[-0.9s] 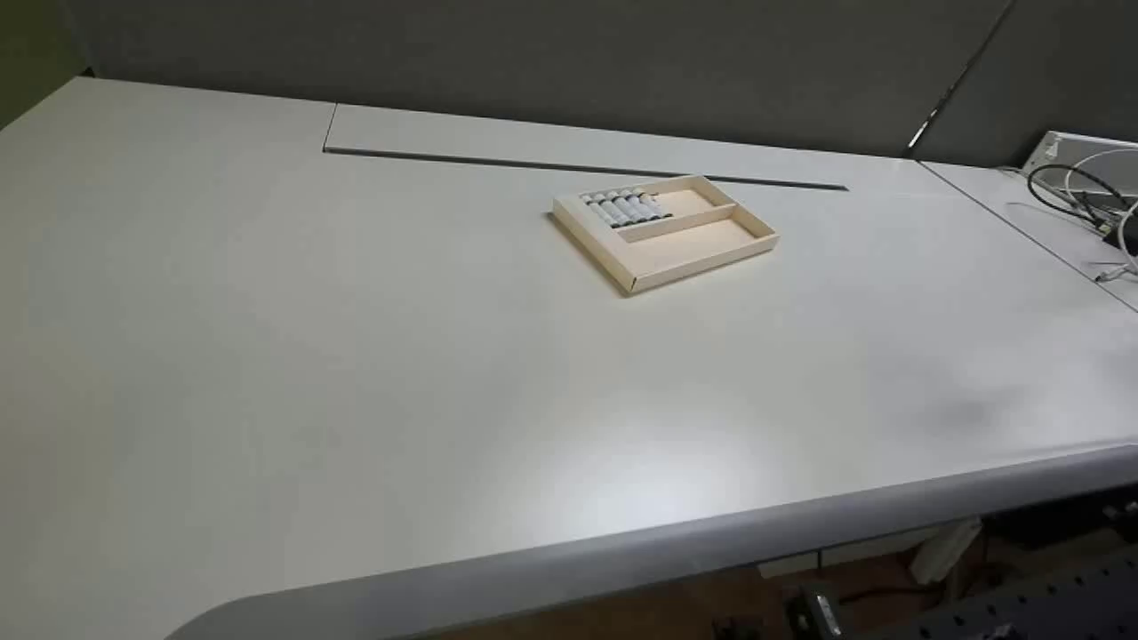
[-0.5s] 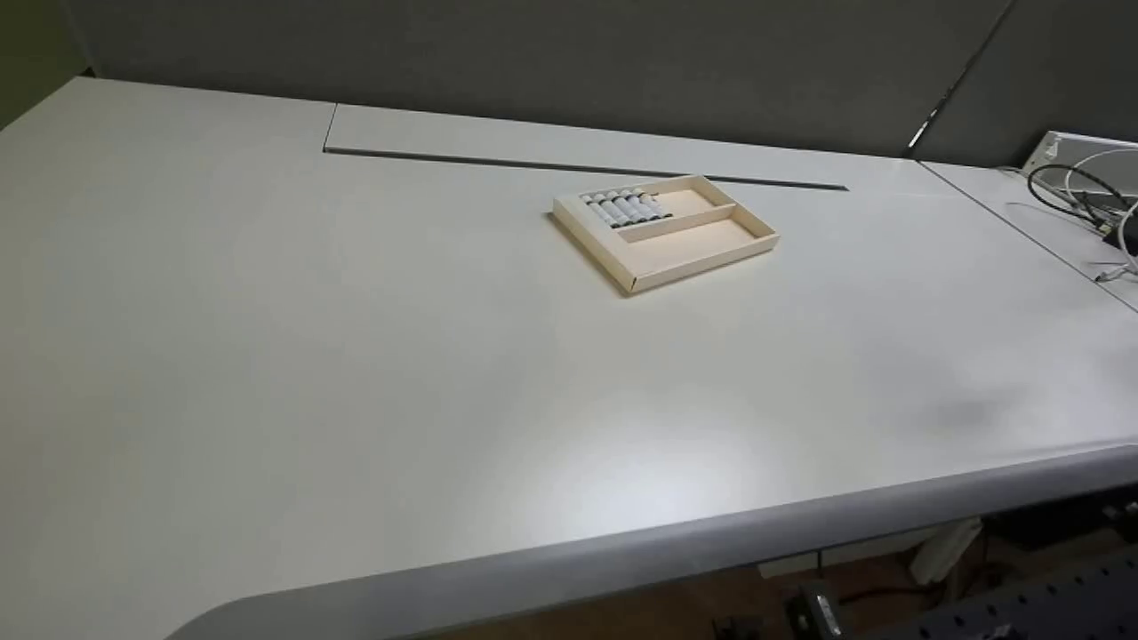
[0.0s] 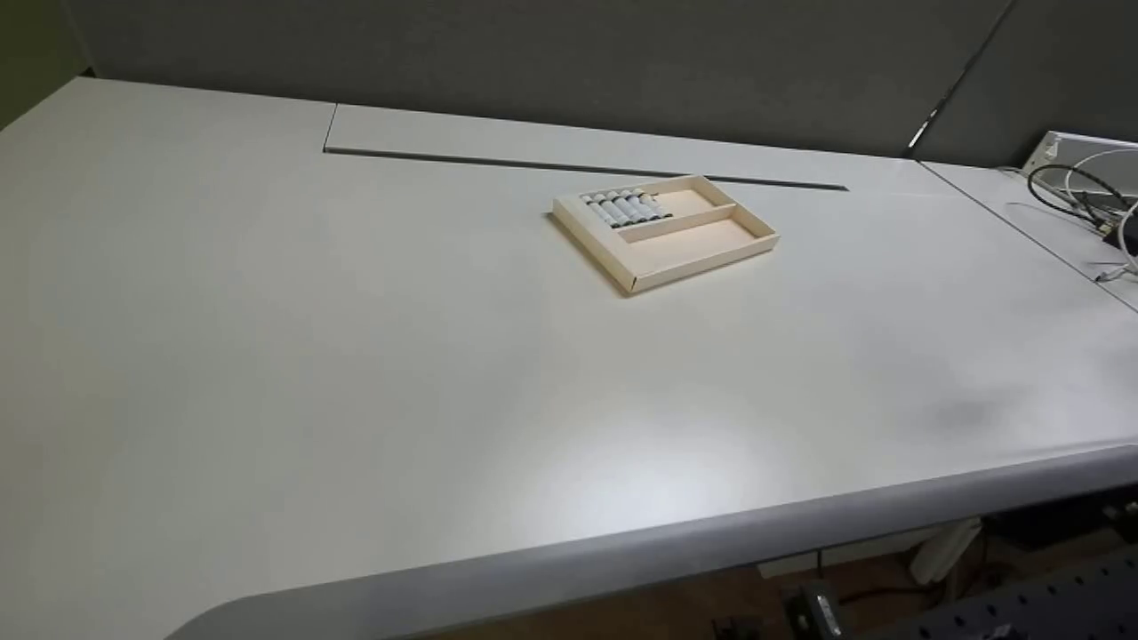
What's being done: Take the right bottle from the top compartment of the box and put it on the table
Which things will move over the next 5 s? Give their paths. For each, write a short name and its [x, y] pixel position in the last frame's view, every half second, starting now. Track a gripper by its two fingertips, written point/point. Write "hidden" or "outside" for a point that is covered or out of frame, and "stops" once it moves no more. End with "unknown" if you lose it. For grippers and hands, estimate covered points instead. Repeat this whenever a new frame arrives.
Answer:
gripper: outside outside [887, 6]/[846, 10] outside [868, 5]/[820, 16] [780, 61]/[738, 74] [702, 106]/[667, 123] [695, 155]/[662, 173] [692, 172]/[660, 191] [684, 181]/[653, 200] [686, 185]/[655, 205]

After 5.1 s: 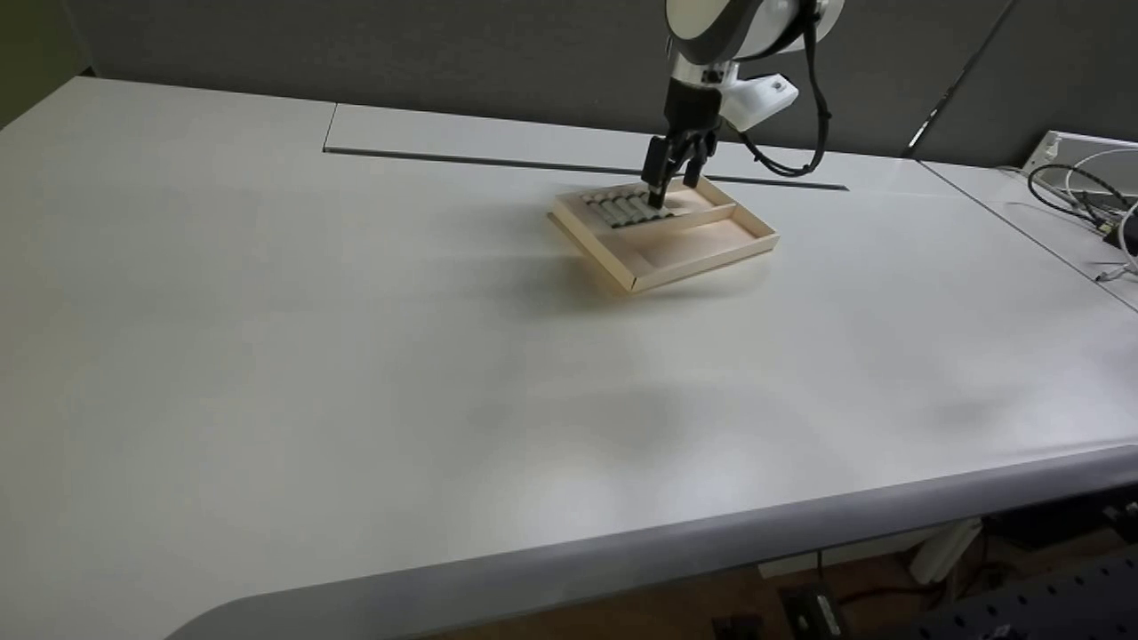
small white bottle with green cap: [654, 203] [656, 203] [656, 203] [662, 202] [668, 201] [696, 185] [767, 136] [816, 113] [822, 142] [828, 171] [826, 199]
gripper: [687, 185]/[656, 204] [690, 183]/[659, 203] [689, 185]/[658, 204] [683, 196]/[655, 214] [674, 210]/[662, 218] [681, 203]/[671, 209] [745, 117]/[735, 122] [859, 121]/[847, 125] [880, 128]/[868, 132] [860, 158]/[848, 162] [826, 214]/[814, 218]

